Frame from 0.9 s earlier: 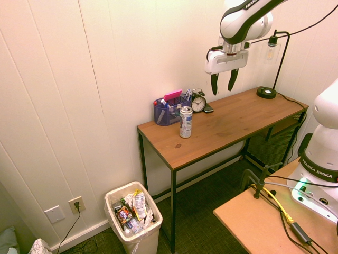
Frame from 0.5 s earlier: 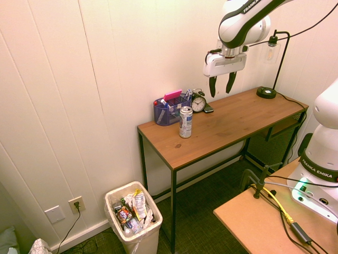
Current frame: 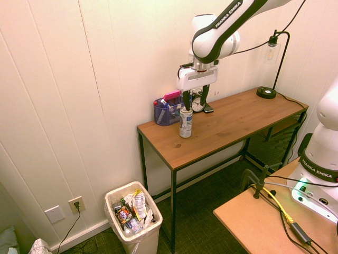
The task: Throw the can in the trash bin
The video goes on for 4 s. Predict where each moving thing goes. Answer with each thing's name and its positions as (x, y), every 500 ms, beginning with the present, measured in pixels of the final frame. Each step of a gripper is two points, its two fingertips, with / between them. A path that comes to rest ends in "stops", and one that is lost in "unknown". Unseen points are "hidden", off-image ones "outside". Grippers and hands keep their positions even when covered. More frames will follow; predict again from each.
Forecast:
silver and blue drink can: (185, 122) (184, 123) (184, 123) (184, 123) (183, 123) (161, 117) (143, 141) (140, 170) (139, 199)
robot gripper: (188, 110)/(202, 105) (176, 114)/(190, 110) (177, 116)/(191, 112) (178, 118)/(192, 113) (179, 119)/(191, 115) (156, 113)/(170, 107) (137, 139)/(149, 132) (130, 151)/(143, 144) (125, 160)/(138, 153)

